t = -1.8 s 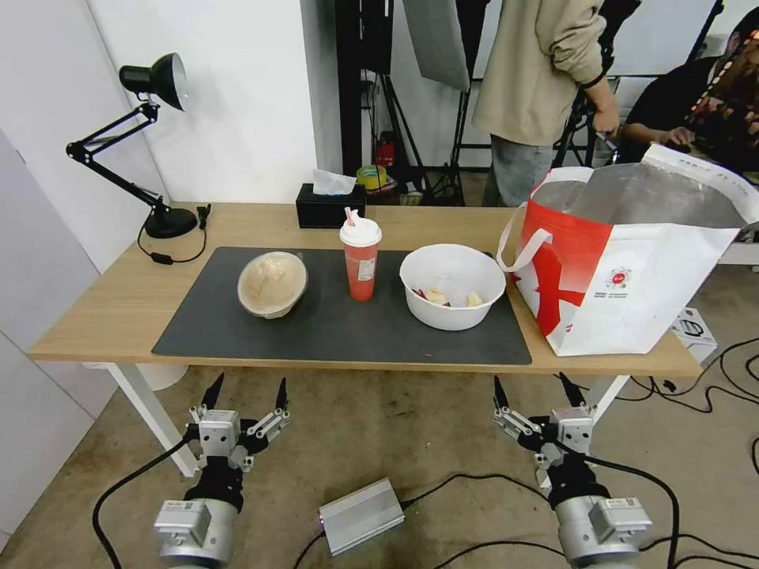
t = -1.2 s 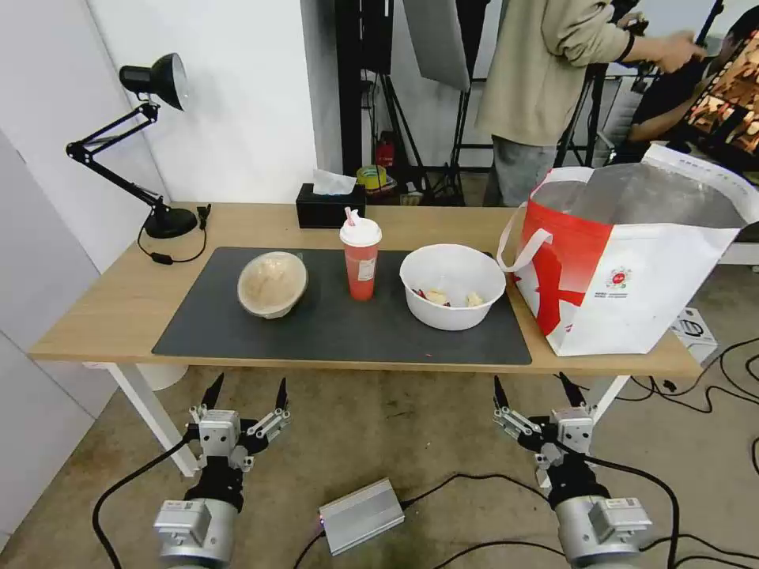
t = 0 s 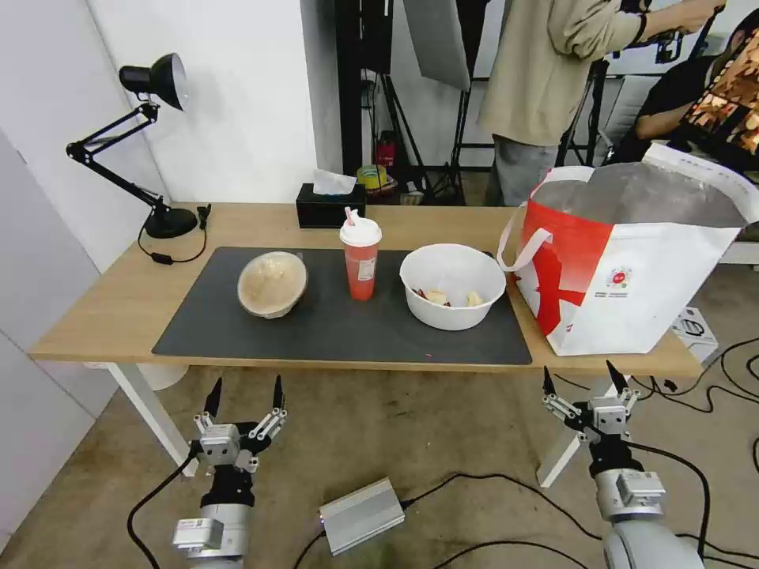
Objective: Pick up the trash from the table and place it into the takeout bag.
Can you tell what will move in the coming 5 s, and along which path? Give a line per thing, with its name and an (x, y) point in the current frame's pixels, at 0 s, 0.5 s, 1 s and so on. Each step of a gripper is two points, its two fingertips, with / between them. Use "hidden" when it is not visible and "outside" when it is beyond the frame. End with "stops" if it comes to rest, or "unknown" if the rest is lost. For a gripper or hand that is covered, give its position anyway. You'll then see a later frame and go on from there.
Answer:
robot's left gripper: (217, 381)/(279, 378) (204, 374)/(271, 372) (196, 366)/(268, 366) (202, 367)/(273, 368) (211, 371)/(280, 373) (217, 375)/(284, 377) (223, 380)/(287, 382) stops
robot's right gripper: (609, 364)/(547, 369) (615, 319)/(546, 332) (566, 301)/(498, 330) (541, 296)/(479, 336) (540, 271)/(484, 315) (526, 244)/(478, 294) (491, 258)/(455, 305) (475, 265)/(445, 309) (448, 267)/(422, 306) (438, 268)/(414, 304) (441, 276)/(417, 309)

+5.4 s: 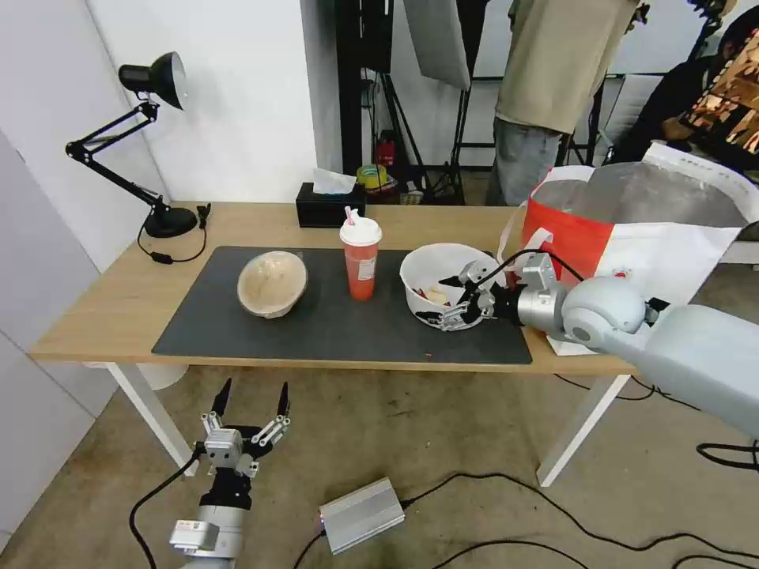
white plastic bowl with food scraps: (452, 286) (452, 286) (452, 286) (452, 286) (462, 273) (465, 261) (450, 258) (455, 259) stops
robot's right gripper: (442, 283)/(418, 315) (444, 288)/(421, 318) (446, 289)/(425, 317) (446, 291)/(428, 314) (445, 293)/(428, 314) (439, 304)/(432, 313) (436, 307)/(436, 307) (439, 299)/(439, 299) (446, 289)/(446, 289) stops

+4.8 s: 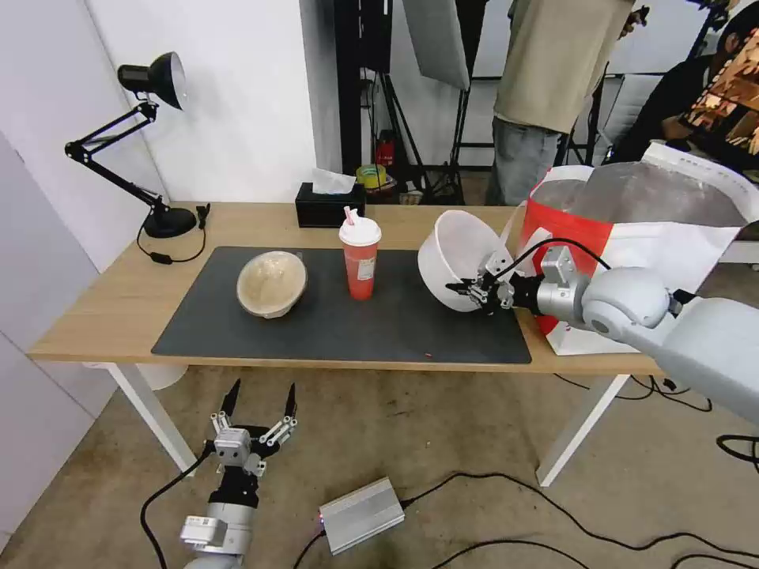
white plastic bowl with food scraps: (464, 261) (455, 258) (446, 251) (457, 237) (489, 209) (521, 181) (562, 145) (618, 95) (657, 83) (681, 98) (690, 116)
robot's left gripper: (238, 384)/(294, 387) (239, 385)/(296, 389) (241, 386)/(298, 389) (245, 388)/(301, 392) (251, 391)/(307, 397) (255, 391)/(311, 398) (251, 392)/(307, 399) (253, 390)/(308, 398) (253, 391)/(308, 399) (258, 391)/(313, 401) (259, 392)/(314, 401)
robot's right gripper: (448, 286)/(448, 286) (440, 286)/(440, 286) (429, 287)/(429, 287) (436, 281)/(436, 282) (473, 278)/(473, 278) (498, 251)/(498, 251) (542, 193)/(541, 193) (594, 138)/(593, 138) (626, 133)/(626, 133) (650, 145)/(650, 145) (655, 162)/(655, 163)

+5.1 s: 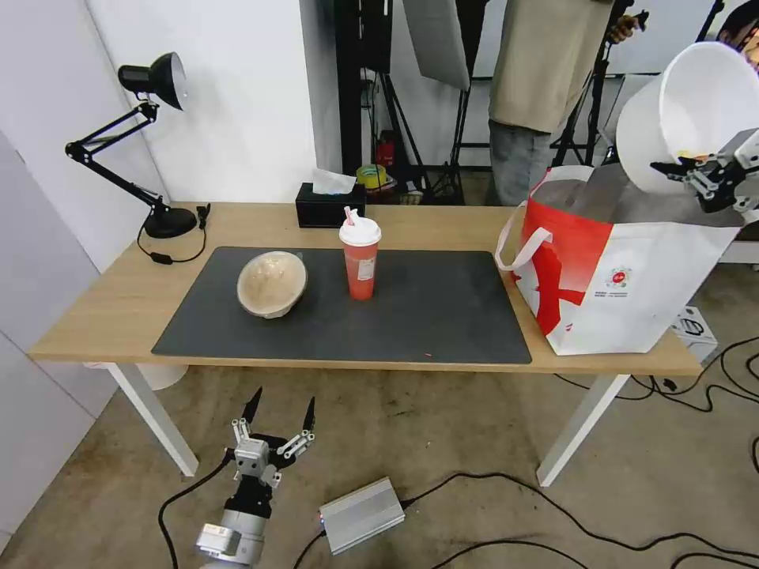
white plastic bowl with food scraps: (691, 120) (689, 134) (673, 144) (655, 155) (649, 157) (648, 159) (648, 160) hidden hidden hidden hidden
robot's left gripper: (260, 392)/(314, 401) (263, 394)/(317, 403) (266, 394)/(320, 403) (268, 395)/(321, 404) (266, 396)/(319, 405) (271, 395)/(324, 405) (274, 395)/(327, 405) (277, 395)/(330, 405) (279, 395)/(332, 406) (278, 394)/(331, 405) (263, 392)/(319, 403)
robot's right gripper: (654, 165)/(654, 165) (650, 175)/(650, 175) (632, 184)/(632, 184) (617, 190)/(617, 190) (614, 190)/(614, 190) (614, 192)/(614, 192) (616, 199)/(615, 199) (622, 196)/(611, 209) (643, 178)/(609, 219) (645, 168)/(606, 214) (634, 139)/(588, 194)

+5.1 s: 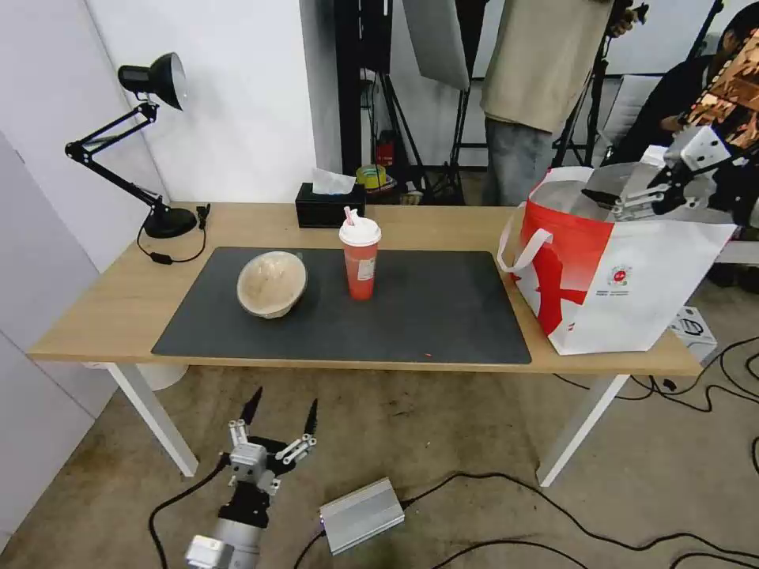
robot's left gripper: (256, 391)/(313, 402) (215, 370)/(281, 380) (183, 362)/(254, 368) (175, 348)/(248, 353) (176, 339)/(251, 345) (177, 337)/(253, 343) (176, 337)/(252, 344) (178, 339)/(254, 346) (179, 340)/(254, 347) (180, 341)/(255, 348) (187, 345)/(260, 352)
robot's right gripper: (629, 133)/(580, 189) (620, 72)/(558, 134) (572, 78)/(508, 134) (591, 162)/(523, 201) (582, 225)/(515, 259) (570, 278)/(507, 308) (570, 315)/(507, 342) (563, 325)/(502, 352) (558, 323)/(497, 351) (544, 301)/(485, 330) (530, 271)/(474, 300)

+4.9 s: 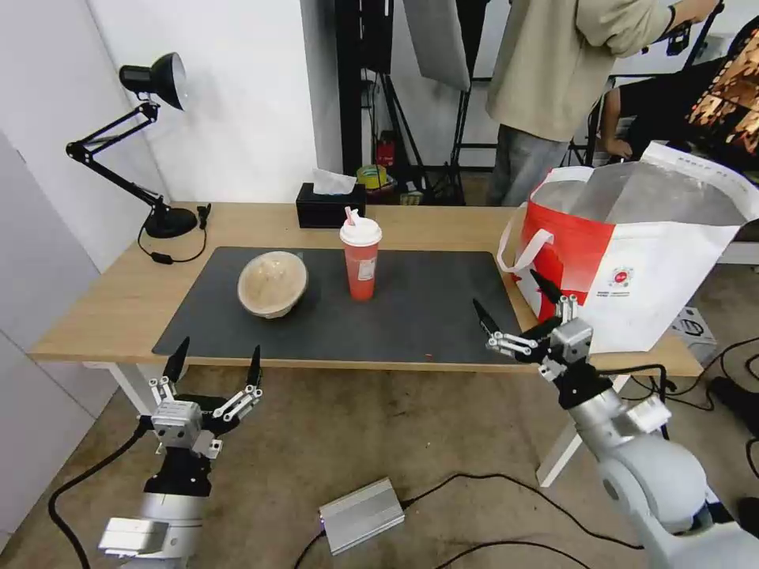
robot's left gripper: (184, 343)/(258, 350) (187, 345)/(260, 352) (182, 345)/(256, 352) (186, 347)/(258, 354) (187, 346)/(258, 353) (186, 346)/(257, 353) (185, 345)/(256, 351) (196, 346)/(264, 353) (199, 350)/(266, 357) stops
robot's right gripper: (534, 277)/(477, 306) (500, 275)/(452, 302) (470, 272)/(428, 295) (458, 263)/(419, 284) (438, 269)/(402, 292) (421, 265)/(386, 287) (408, 262)/(375, 282) (399, 264)/(367, 284) (396, 264)/(364, 288) (398, 264)/(368, 294) (396, 262)/(368, 297)

